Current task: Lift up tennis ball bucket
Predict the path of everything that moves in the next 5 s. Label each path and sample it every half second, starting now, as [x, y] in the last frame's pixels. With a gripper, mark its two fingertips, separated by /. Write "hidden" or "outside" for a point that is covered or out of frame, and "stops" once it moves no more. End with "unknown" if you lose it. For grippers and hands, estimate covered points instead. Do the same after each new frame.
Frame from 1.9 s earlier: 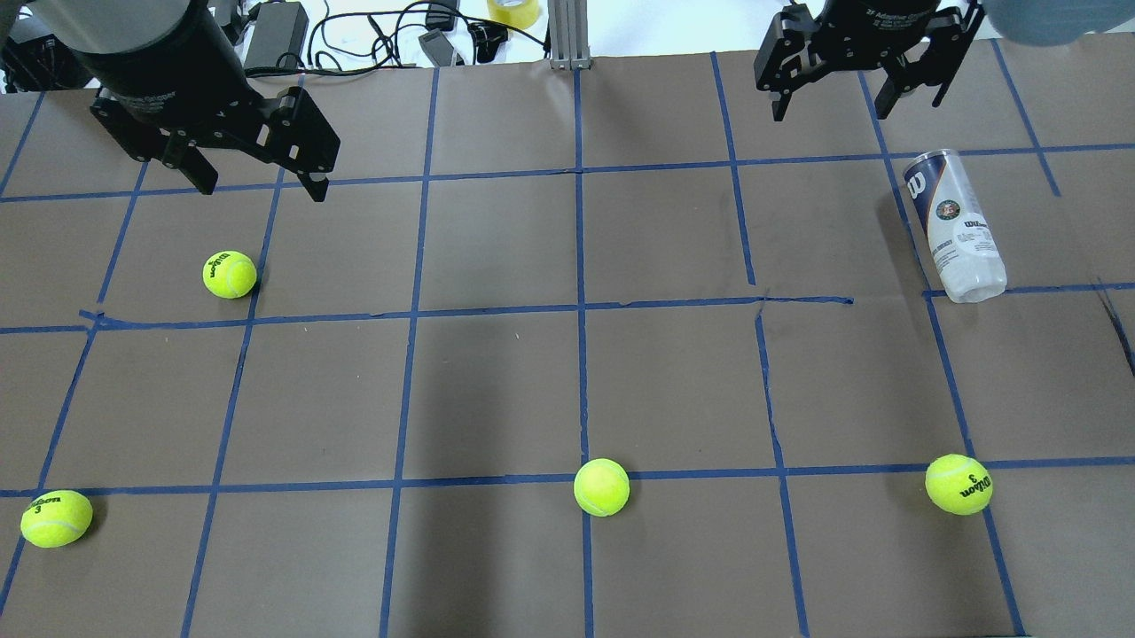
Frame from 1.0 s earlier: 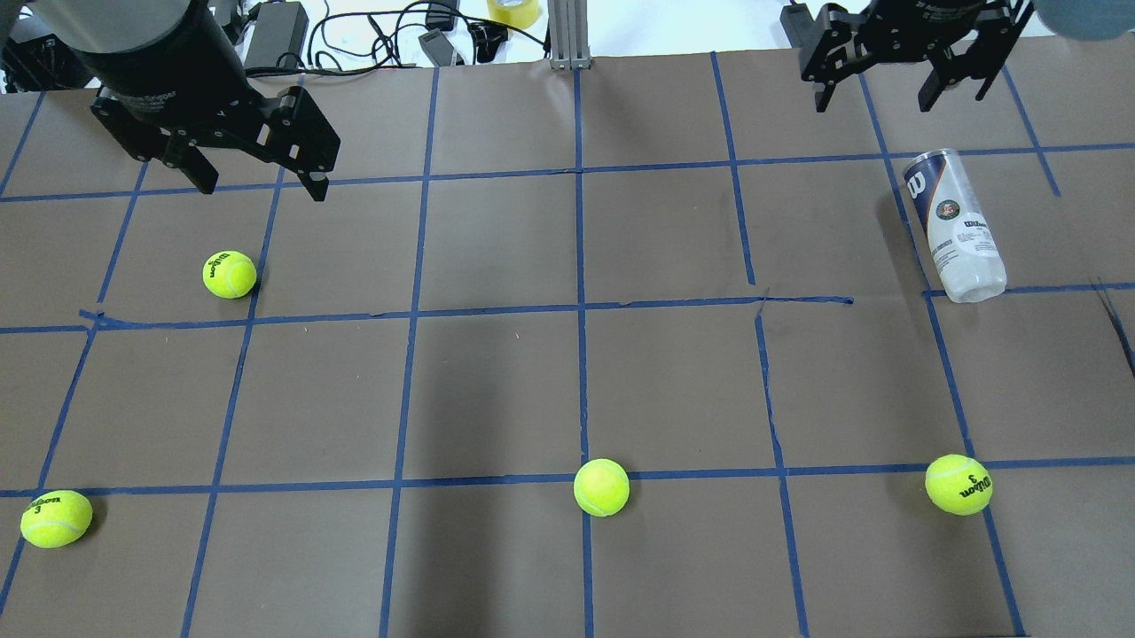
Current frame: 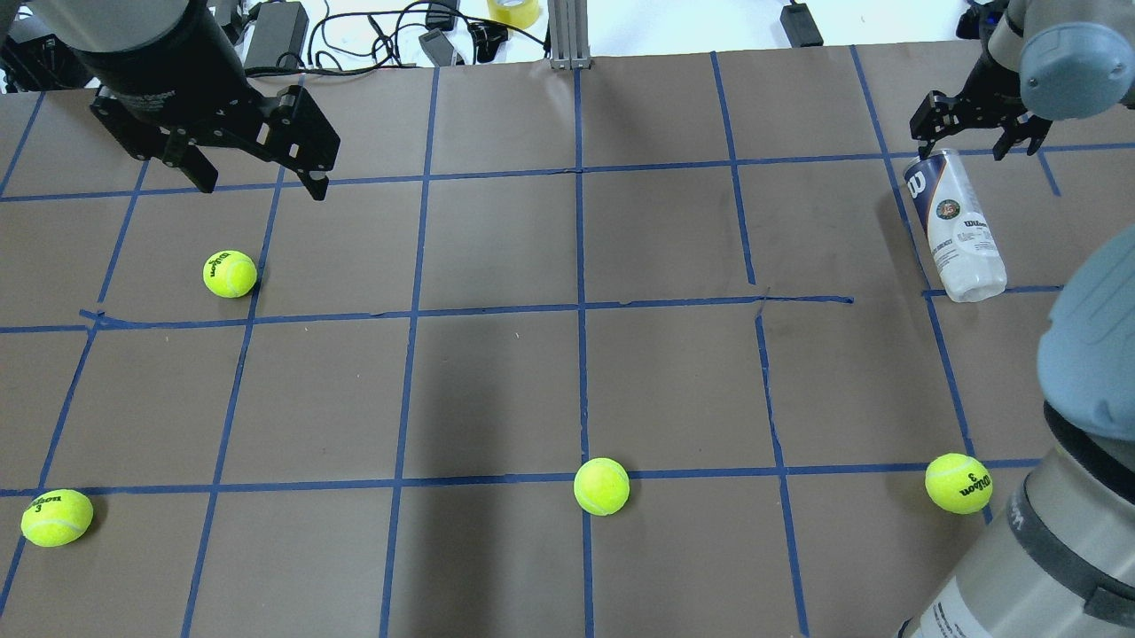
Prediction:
tennis ball can: [956, 225] [956, 225] [956, 225] [956, 225] [956, 225] [957, 225] [934, 195] [867, 186] [780, 205] [690, 228] [605, 252]
robot's right gripper: [928, 155]/[997, 155] [921, 166]/[984, 165] [906, 175]/[965, 172] [901, 186]/[957, 179] [905, 186]/[952, 180] [908, 181]/[953, 175] [882, 149]/[928, 142] [815, 135]/[863, 126] [706, 150]/[756, 144] [609, 182]/[659, 180] [564, 204]/[611, 195]

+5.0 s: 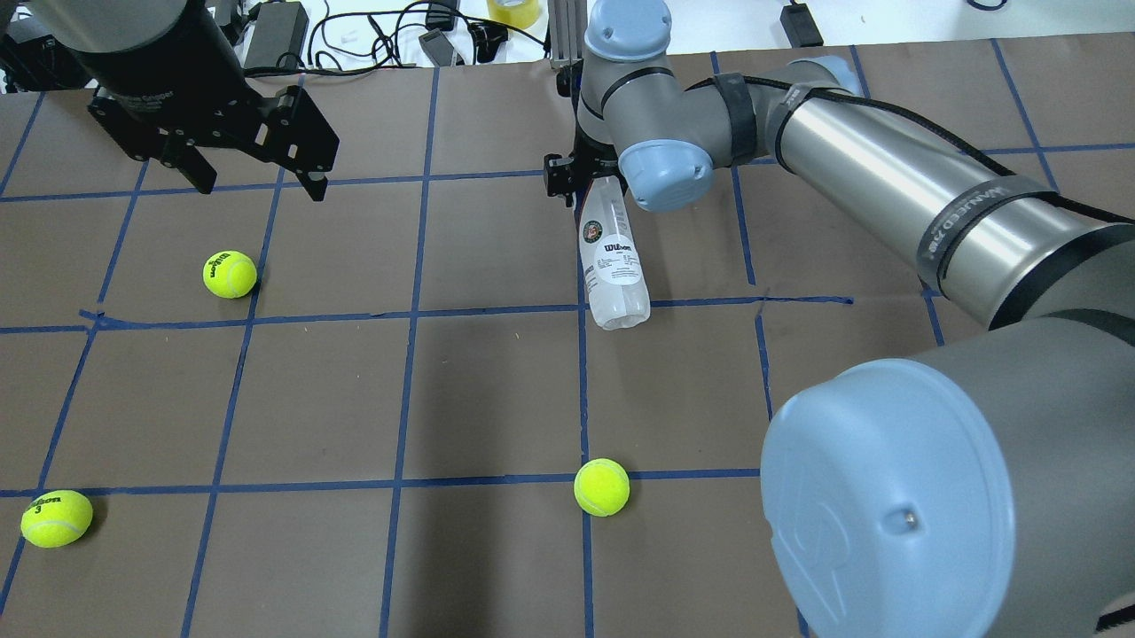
tennis ball can: [608, 250] [580, 274] [556, 294] [551, 296] [533, 305] [527, 305] [523, 310] [507, 312] stops
robot's left gripper: [216, 187]/[317, 191] [215, 186]/[317, 191] [215, 186]/[317, 191] [215, 186]/[317, 191] [215, 186]/[317, 191] [215, 186]/[317, 191] [215, 186]/[317, 191] [215, 186]/[317, 191] [216, 187]/[318, 191] [247, 190]/[341, 193] [338, 232]/[414, 230]
robot's right gripper: [570, 202]/[617, 194] [509, 238]/[549, 212] [485, 278]/[513, 239] [482, 296]/[500, 252] [465, 325]/[474, 278] [463, 332]/[461, 284] [462, 337]/[459, 289] [439, 349]/[438, 290] [443, 317]/[444, 256] [498, 258]/[508, 199] [593, 210]/[614, 154]

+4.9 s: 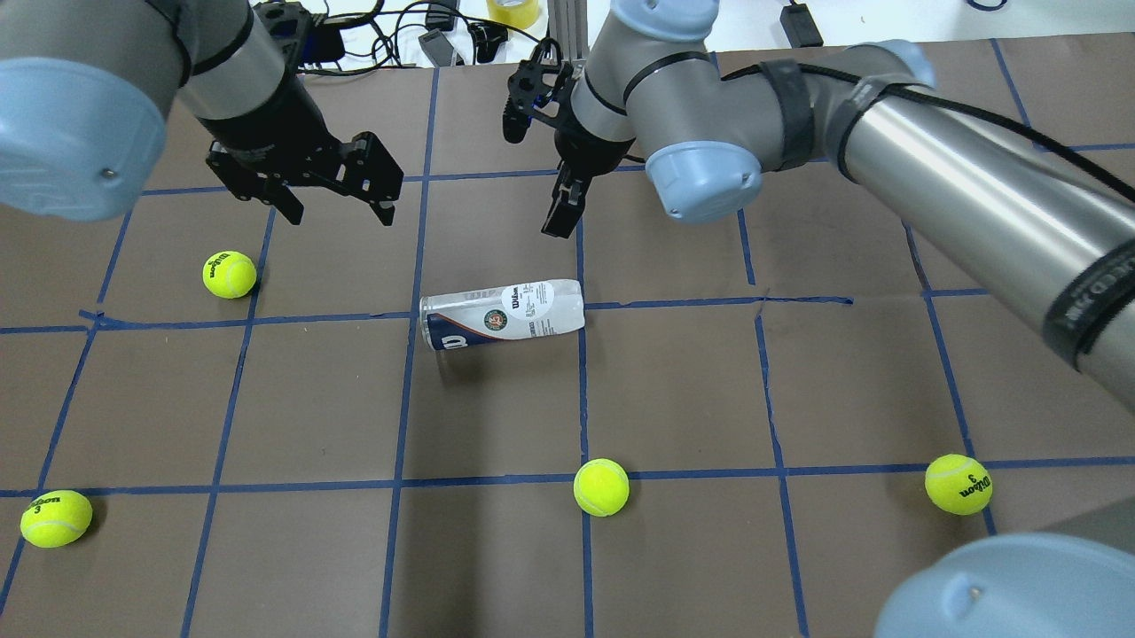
robot's left gripper: [330, 229]/[408, 227] [378, 252]/[438, 243] [384, 256]/[432, 241] [406, 281]/[447, 261] [434, 301]/[469, 274] [426, 302]/[459, 274] [433, 317]/[465, 284] [429, 327]/[459, 291] [441, 341]/[467, 309] [457, 327]/[461, 322] [451, 303]/[454, 299]
robot's right gripper: [582, 215]/[601, 158] [669, 191]/[717, 145] [705, 195]/[780, 166] [761, 184]/[847, 171] [783, 201]/[869, 188] [785, 199]/[874, 190] [785, 197]/[875, 189] [789, 194]/[881, 187] [791, 185]/[886, 181] [779, 187]/[876, 182] [776, 191]/[872, 186]

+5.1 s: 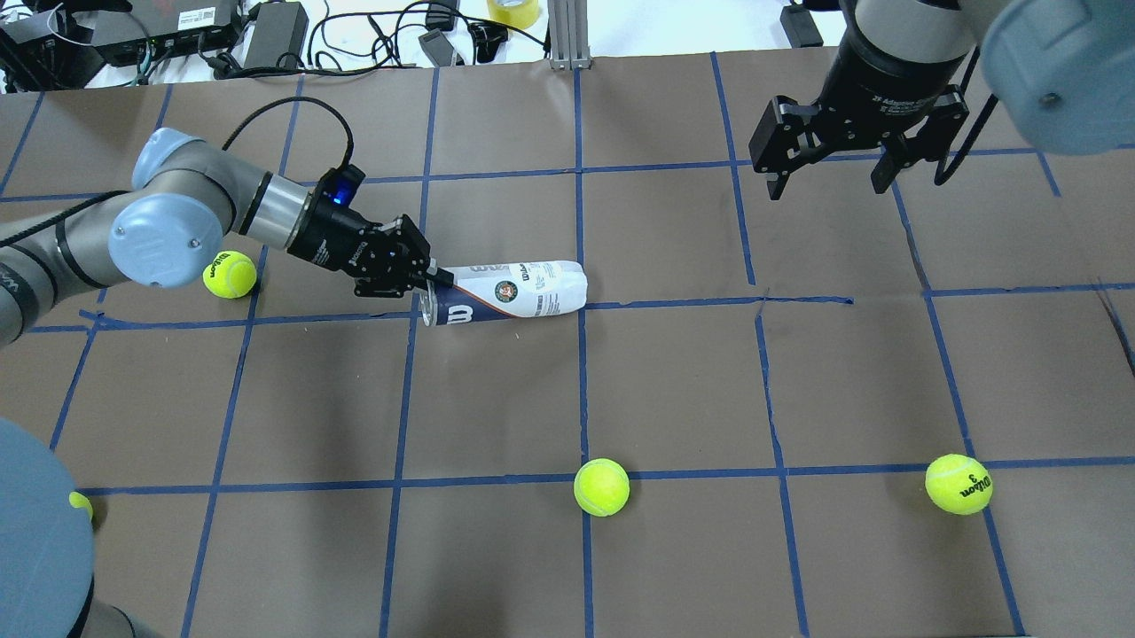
tennis ball can: [504, 292] [499, 258] [485, 218] [476, 198] [468, 181] [465, 183] [462, 189] [449, 199] stops
robot's left gripper: [450, 292]/[453, 288] [470, 237]/[470, 237] [464, 193]/[464, 193] [458, 167]/[458, 167] [475, 156]/[475, 156] [475, 155]/[475, 155] [475, 165]/[475, 165] [466, 178]/[482, 179] [433, 159]/[499, 160] [413, 139]/[490, 139] [382, 118]/[469, 123]

